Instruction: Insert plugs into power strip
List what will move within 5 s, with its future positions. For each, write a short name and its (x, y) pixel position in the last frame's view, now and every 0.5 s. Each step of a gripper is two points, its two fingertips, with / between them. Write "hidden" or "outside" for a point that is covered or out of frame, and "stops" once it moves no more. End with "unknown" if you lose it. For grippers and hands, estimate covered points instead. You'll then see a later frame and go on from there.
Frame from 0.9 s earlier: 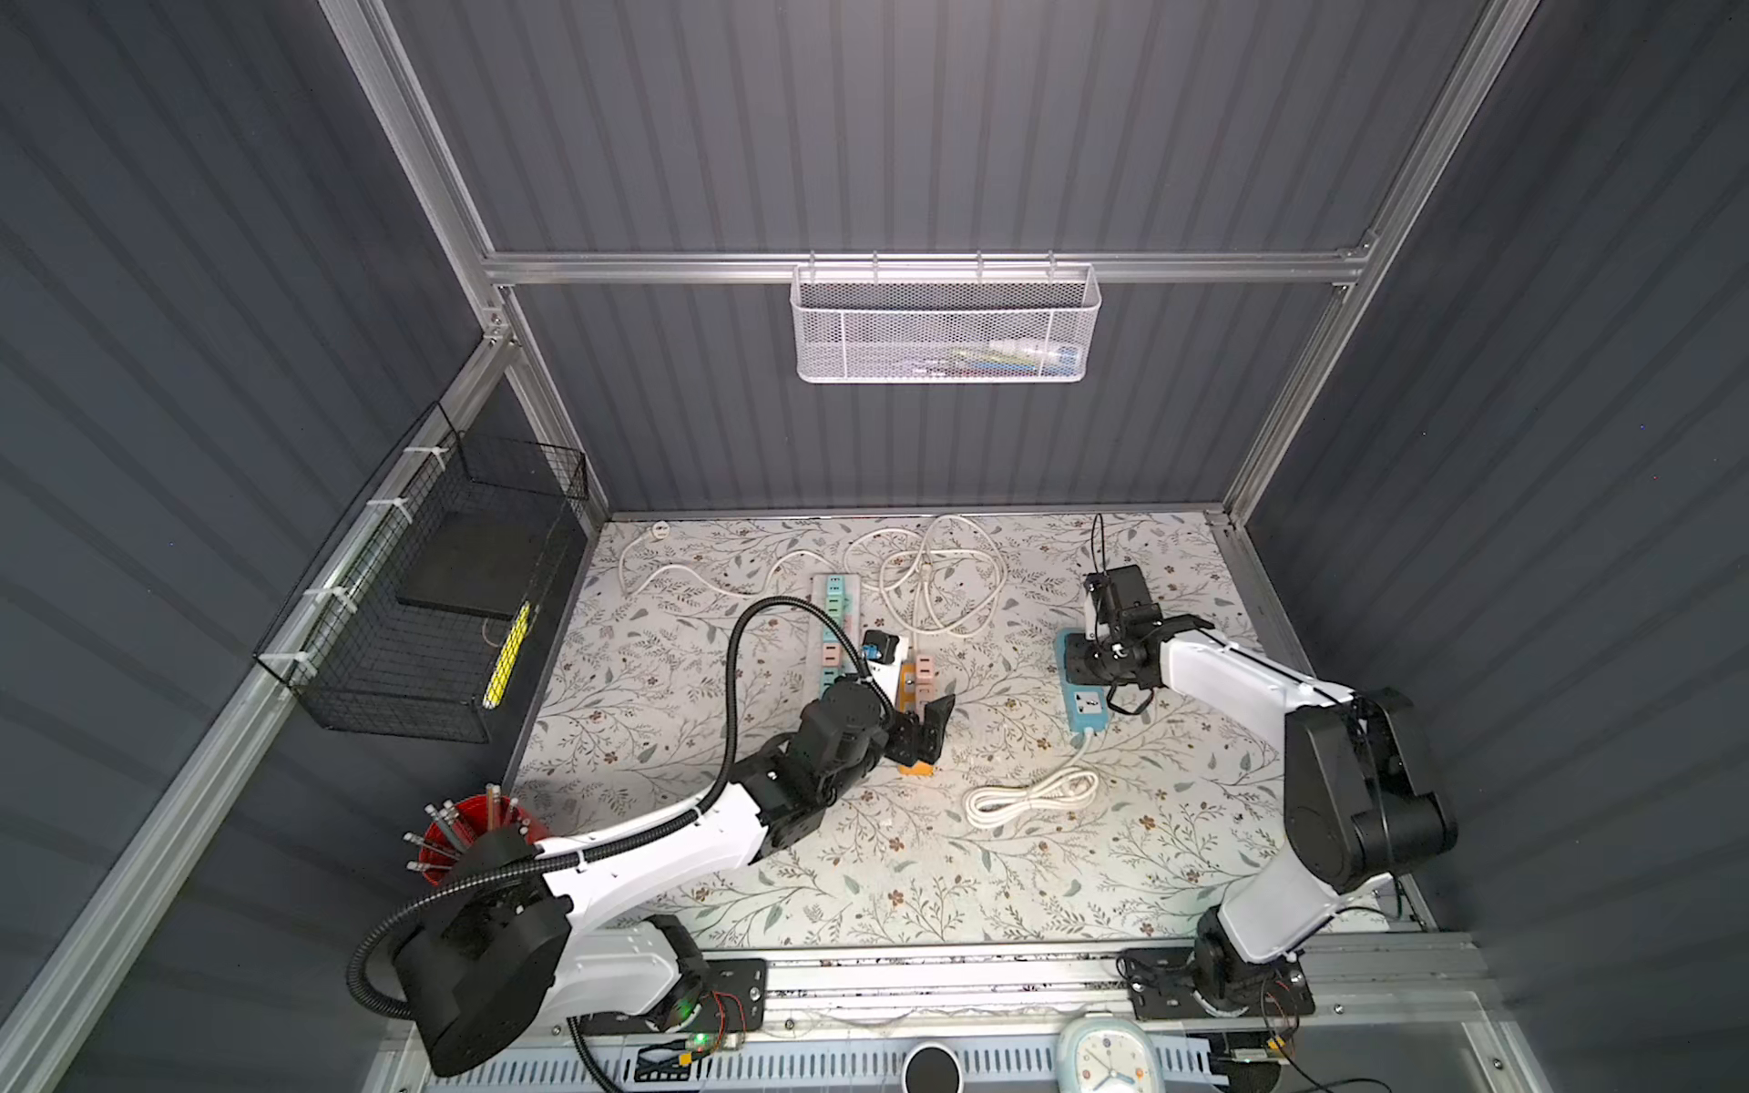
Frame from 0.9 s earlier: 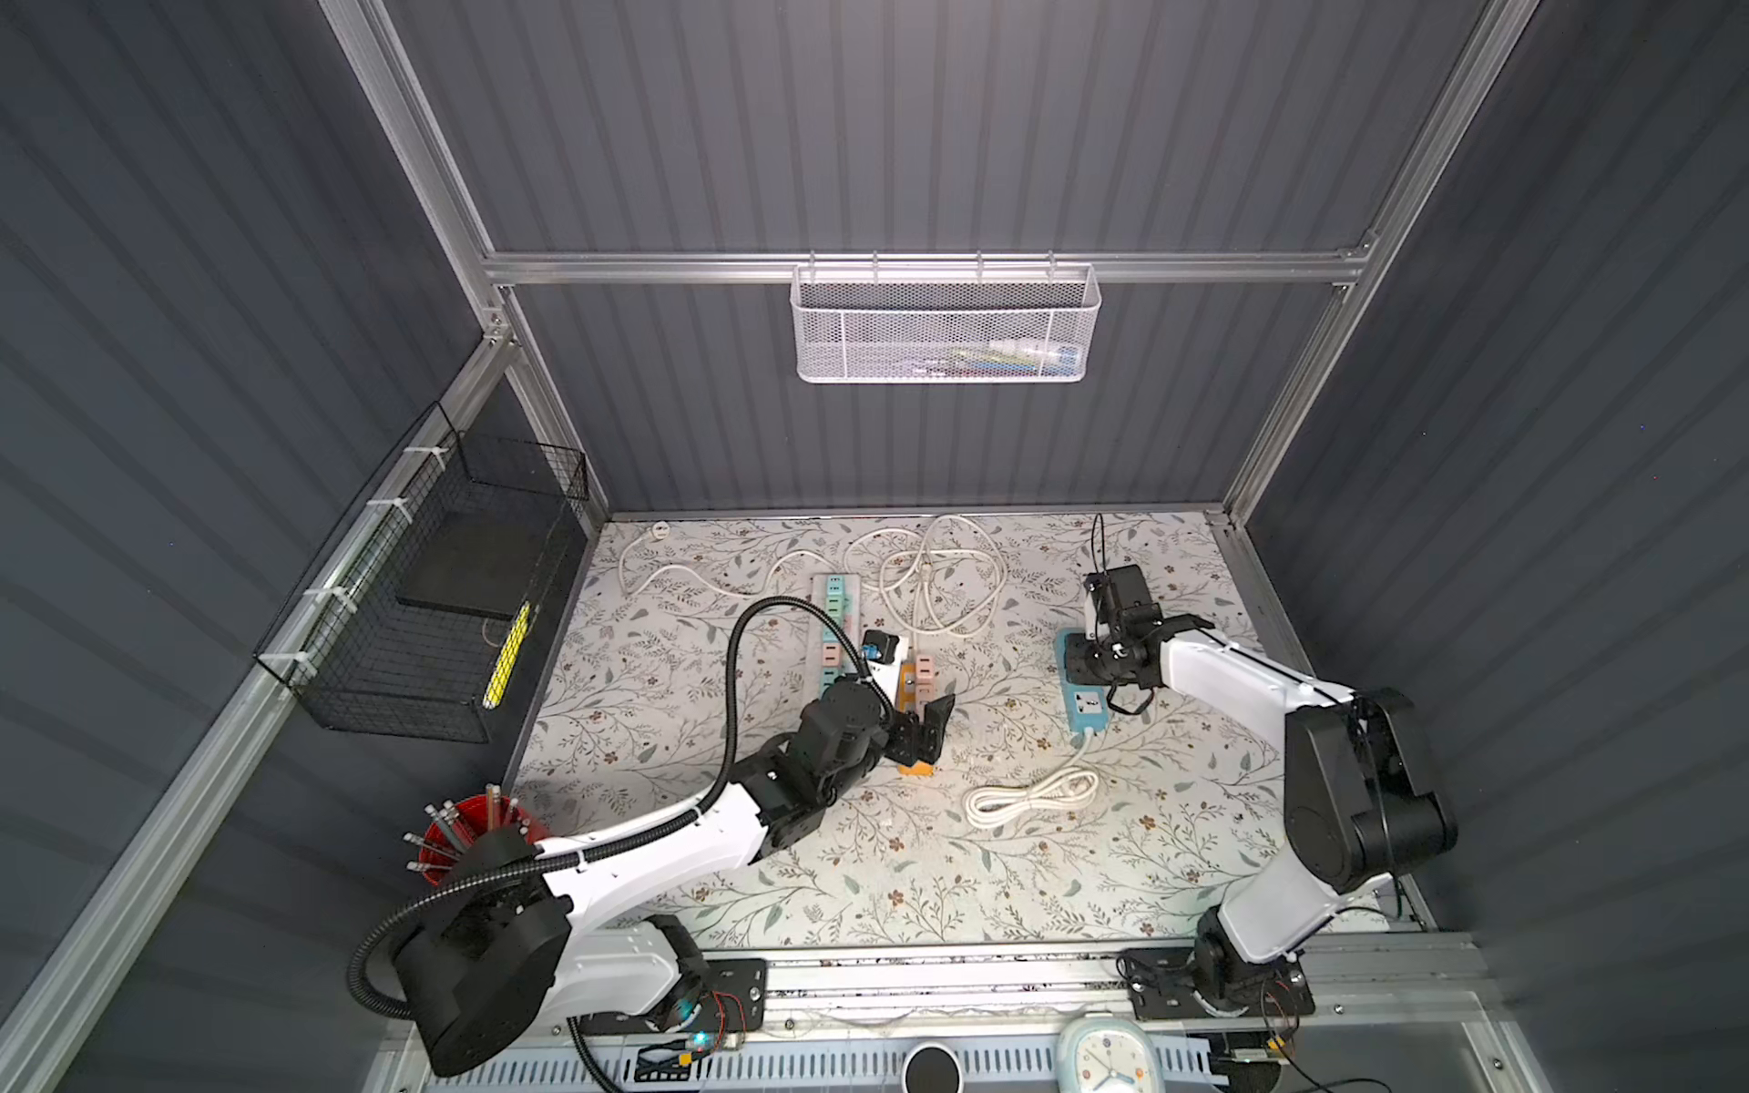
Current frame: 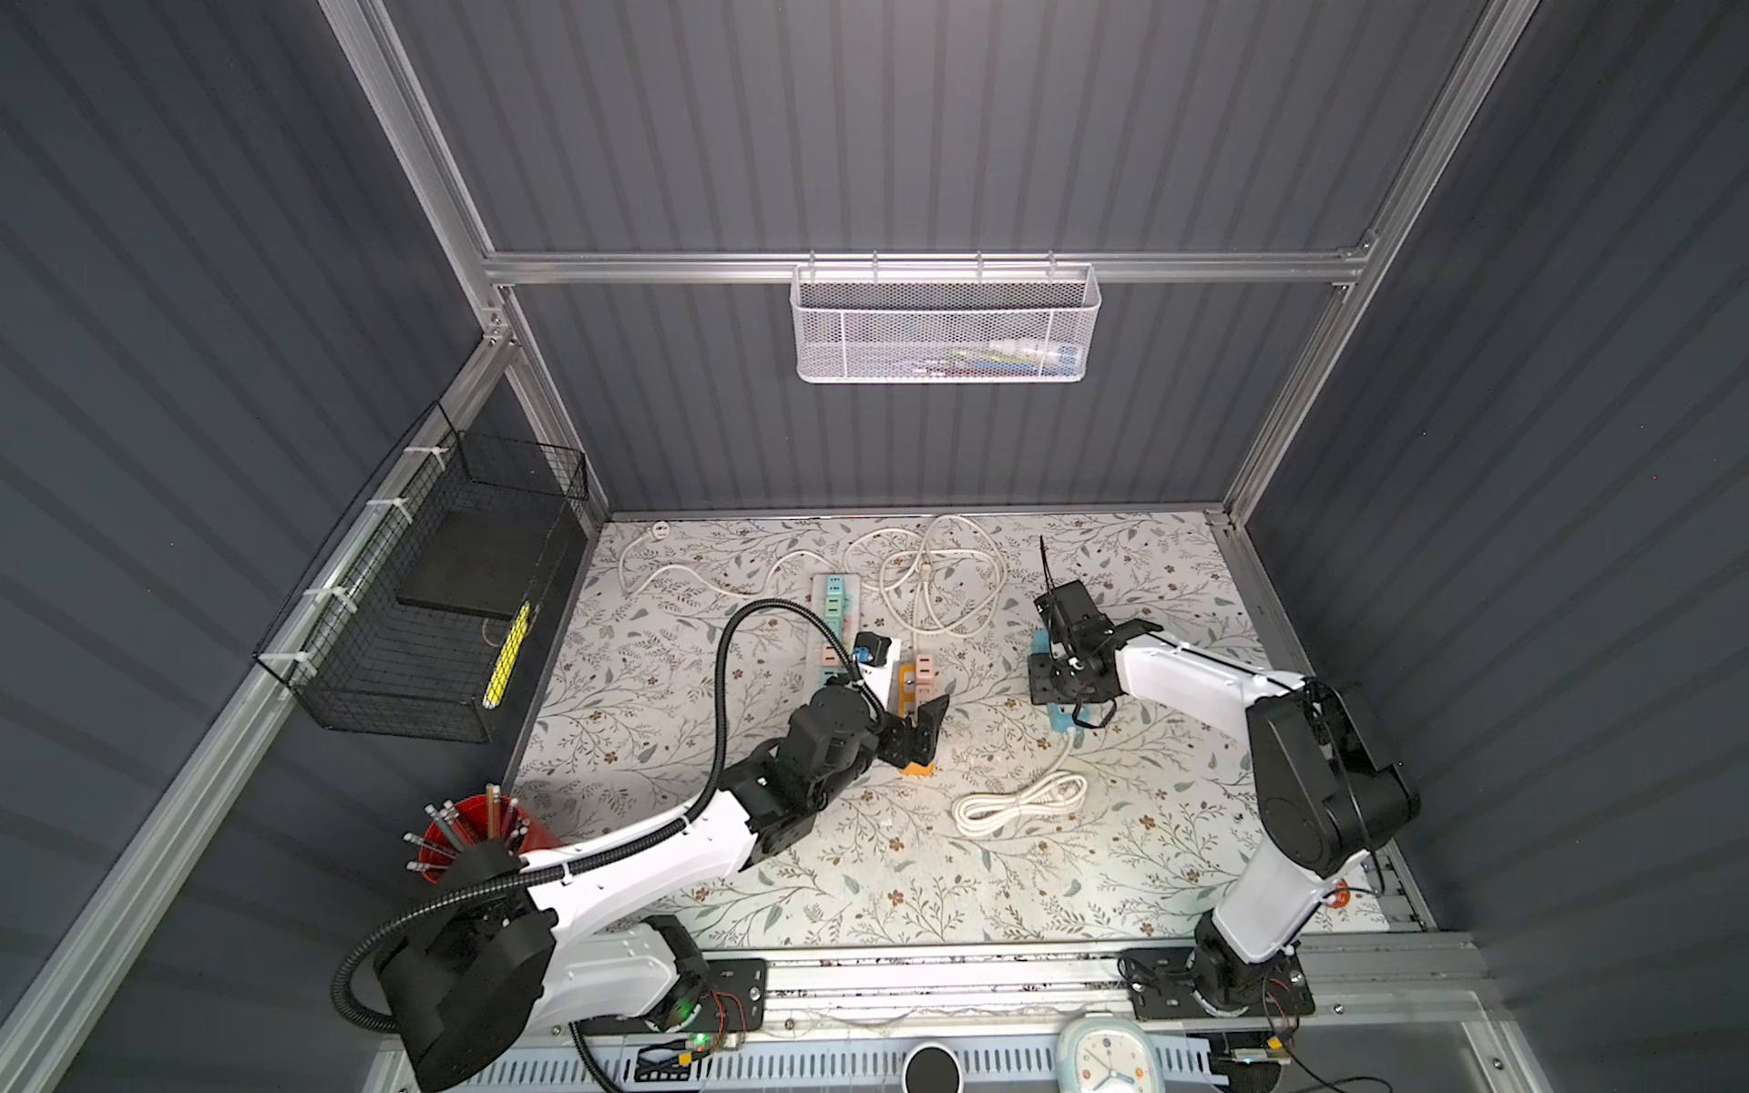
robot's left gripper: (885, 676)/(947, 700) (890, 674)/(951, 698) (878, 675)/(941, 695) (846, 653)/(918, 668) (769, 665)/(846, 659) (767, 656)/(845, 650) (764, 622)/(844, 624) (713, 629)/(786, 635) (689, 676)/(755, 678) (681, 663)/(745, 660) (684, 662)/(748, 660)
robot's right gripper: (1033, 688)/(1070, 687) (1049, 641)/(1090, 644) (1057, 653)/(1096, 658) (1089, 627)/(1132, 641) (1087, 705)/(1119, 724) (1058, 700)/(1090, 720) (1093, 612)/(1149, 638) (1118, 614)/(1185, 625) (1143, 610)/(1210, 621) (1134, 627)/(1199, 638) (1127, 663)/(1193, 667)

